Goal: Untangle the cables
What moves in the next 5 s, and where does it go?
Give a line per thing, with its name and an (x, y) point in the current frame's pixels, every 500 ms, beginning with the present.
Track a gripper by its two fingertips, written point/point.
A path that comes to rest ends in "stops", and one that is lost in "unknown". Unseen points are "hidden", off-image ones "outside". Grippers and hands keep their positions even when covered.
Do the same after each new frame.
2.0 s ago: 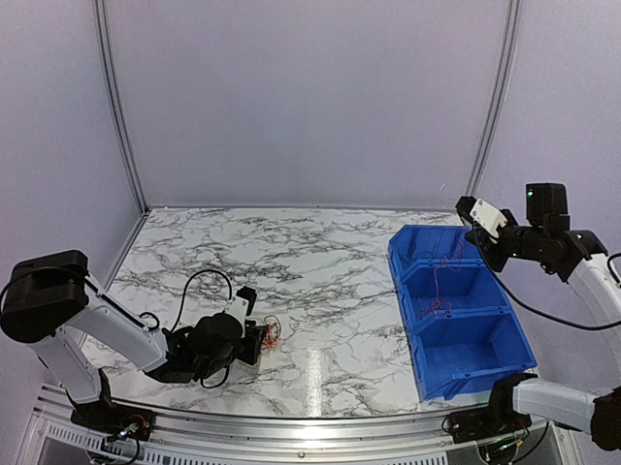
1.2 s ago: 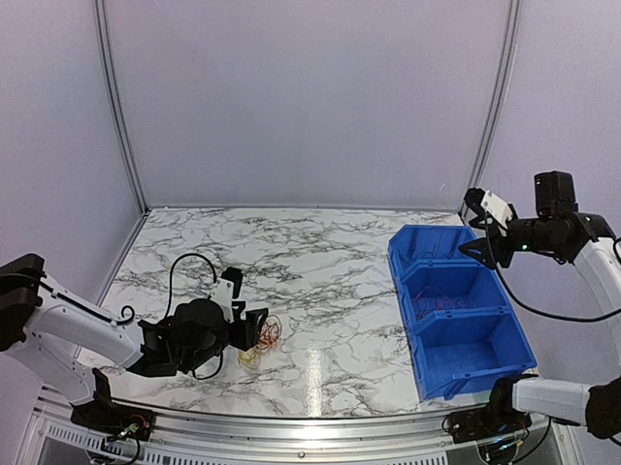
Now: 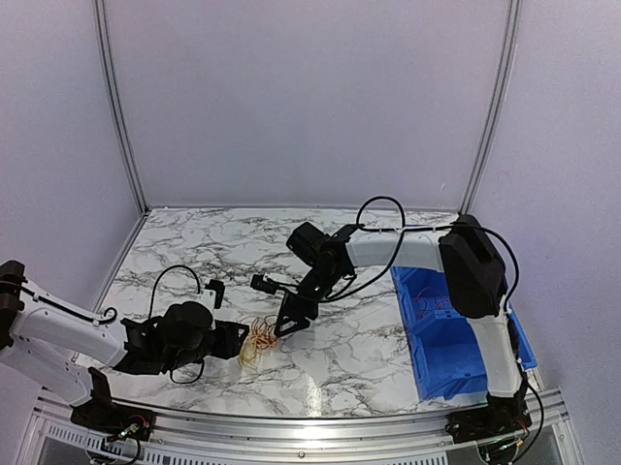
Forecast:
red cable: (268, 332) (268, 332) (268, 332) (269, 331) (274, 331) (280, 322) (296, 256) (315, 227) (333, 218) (323, 246) (303, 319)
yellow cable: (255, 347) (255, 347) (257, 347) (259, 347) (264, 346) (266, 345) (270, 341) (260, 340) (247, 346) (238, 347) (233, 342)
yellow cable: (255, 344) (255, 344) (257, 344) (259, 345) (264, 345) (266, 344) (270, 341) (260, 340) (247, 346) (238, 347) (233, 342)
robot's left gripper: (228, 326)/(248, 329) (236, 325)/(256, 330) (241, 335)/(255, 339) (242, 334)/(257, 338) (251, 316)/(272, 320) (261, 321)/(275, 323) (262, 324)/(273, 325) (249, 327)/(260, 329) (226, 332)/(236, 332) (214, 334)/(220, 335) (211, 329)/(217, 330)
robot's right gripper: (278, 334)/(281, 323) (276, 323)/(278, 319) (280, 323)/(284, 312) (277, 319)/(277, 318) (278, 316)/(278, 316) (282, 297)/(282, 297) (313, 174)/(313, 174) (370, 124)/(370, 124) (432, 83)/(432, 83) (395, 159)/(395, 159) (365, 278)/(368, 261)

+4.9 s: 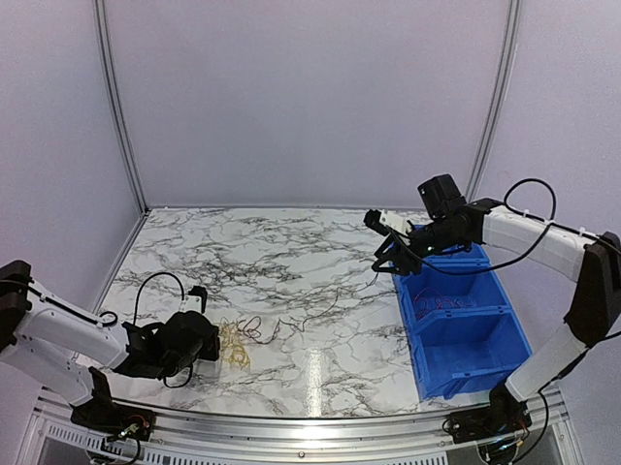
red cable: (306, 318) (293, 322) (287, 323) (284, 322) (301, 256) (339, 191) (414, 151) (425, 203) (446, 255) (453, 280) (453, 292)
robot's left gripper: (211, 329)/(217, 329) (210, 321)/(218, 322) (209, 307)/(226, 308) (225, 315)/(243, 317) (247, 328)/(258, 330) (250, 328)/(259, 330) (247, 330)/(257, 331) (243, 330)/(255, 332) (246, 325)/(261, 327) stops
robot's right gripper: (373, 269)/(376, 256) (328, 335)/(323, 311) (309, 325)/(304, 305) (307, 327)/(302, 307) (290, 268)/(290, 268) (359, 122)/(359, 122) (432, 83)/(432, 83) (455, 137)/(455, 137) (469, 188)/(469, 188) (477, 220)/(477, 220) (467, 265)/(469, 262)

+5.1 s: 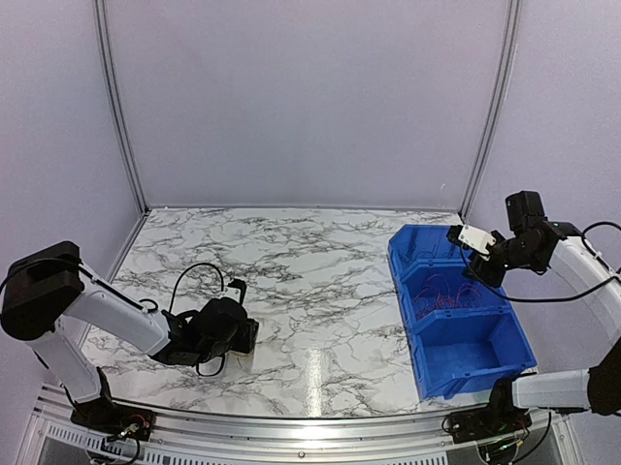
yellow cable: (244, 342) (241, 340) (240, 336) (240, 336) (240, 336) (240, 336) (241, 332) (243, 328) (254, 309) (264, 289) (268, 288)
yellow cable: (244, 342) (241, 340) (240, 336) (240, 336) (240, 336) (240, 336) (241, 332) (244, 328) (256, 309) (268, 290) (271, 289)
robot's left gripper: (241, 323)/(257, 325) (237, 305)/(258, 308) (206, 310)/(223, 310) (217, 324)/(226, 327) (214, 301)/(227, 306) (212, 308)/(225, 316) (207, 310)/(220, 319) (221, 305)/(222, 305) (235, 246)/(236, 246) (247, 247)/(247, 247) (252, 247)/(252, 247)
robot's right gripper: (464, 274)/(471, 258) (430, 272)/(437, 249) (345, 316)/(344, 297) (327, 318)/(326, 301) (331, 319)/(330, 302) (331, 320)/(330, 304) (331, 320)/(330, 304) (331, 320)/(330, 304) (287, 245)/(289, 224) (260, 258)/(261, 252) (260, 259)/(260, 252)

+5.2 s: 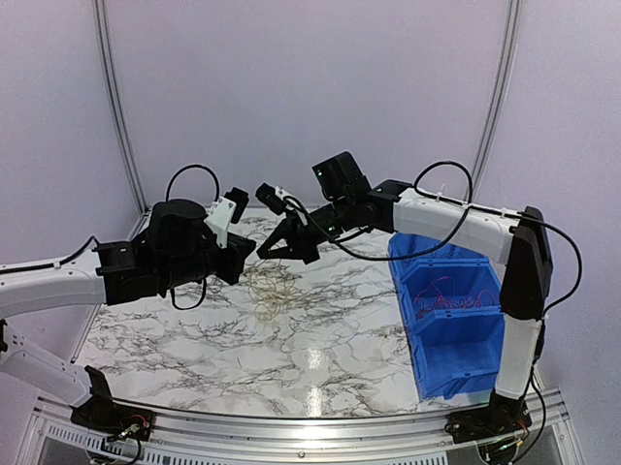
yellow cable: (269, 289) (277, 298) (292, 242) (342, 158) (423, 132) (435, 171) (389, 239) (434, 268) (454, 302) (468, 334) (463, 351)
yellow cable: (272, 290) (280, 295) (294, 305) (298, 312) stops
robot's left gripper: (253, 245)/(254, 245) (258, 240)/(268, 243) (282, 282)/(285, 282) (263, 297)/(265, 298) (244, 296)/(246, 296) (237, 260)/(250, 261) (264, 191)/(281, 194) (260, 231)/(279, 234) (262, 240)/(281, 243) (260, 254)/(279, 258) (263, 262)/(284, 266)
robot's right gripper: (260, 255)/(260, 255) (260, 255)/(260, 255) (268, 181)/(268, 181) (338, 105)/(338, 105) (444, 60)/(444, 60) (445, 121)/(445, 121) (407, 178)/(407, 178) (458, 196)/(458, 196) (487, 218)/(487, 218) (478, 305)/(478, 305) (457, 303)/(454, 271)

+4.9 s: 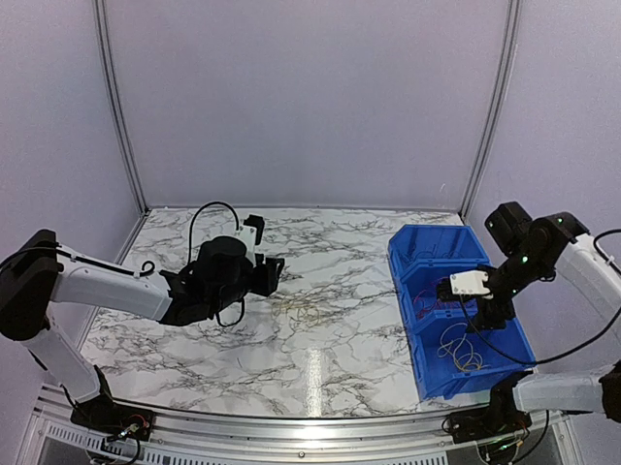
yellow cable: (298, 312) (298, 312) (298, 312) (298, 309) (294, 293) (283, 270) (279, 265) (269, 254) (254, 242) (243, 237) (239, 257)
robot's left gripper: (263, 258)/(283, 263) (265, 287)/(282, 290) (264, 305)/(278, 306) (272, 314)/(273, 314) (268, 265)/(268, 265) (258, 246)/(258, 246) (256, 239)/(256, 239) (245, 217)/(245, 217) (210, 207)/(210, 207) (187, 179)/(187, 179) (192, 199)/(192, 199)
robot's right gripper: (467, 331)/(463, 302) (414, 261)/(414, 238) (335, 300)/(336, 287) (326, 301)/(328, 287) (308, 269)/(310, 248) (278, 242)/(283, 226) (268, 241)/(270, 234) (276, 244)/(277, 243) (281, 254)/(281, 254) (291, 268)/(292, 266) (300, 280)/(304, 274)

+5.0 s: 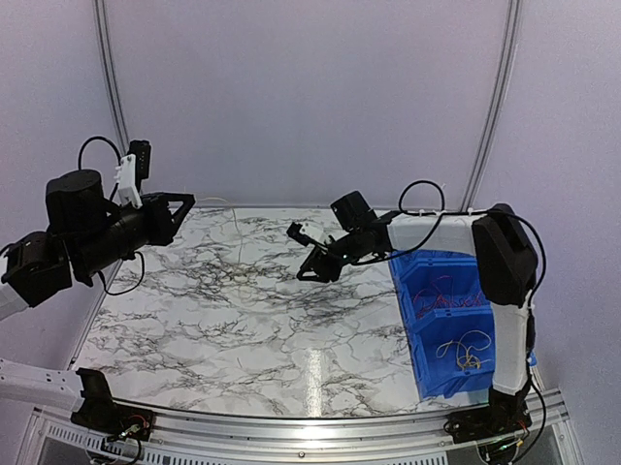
yellow cable: (239, 259) (254, 269) (281, 276) (313, 226) (386, 245) (432, 290) (463, 329) (466, 346) stops
robot's left gripper: (192, 200)/(193, 200) (221, 221)/(221, 221) (233, 223)/(238, 223) (221, 243)/(243, 245) (237, 257)/(261, 263) (250, 265)/(273, 271) (250, 270)/(273, 278) (253, 271)/(276, 279) (251, 271)/(274, 278) (227, 251)/(254, 259) (190, 228)/(224, 235)
robot's right gripper: (299, 278)/(303, 270) (275, 232)/(279, 214) (259, 248)/(259, 248) (308, 184)/(308, 184) (382, 203)/(382, 203) (441, 247)/(441, 247) (472, 293)/(472, 293) (485, 329)/(485, 329) (489, 337)/(483, 309) (447, 281)/(455, 240) (429, 219)/(456, 202)

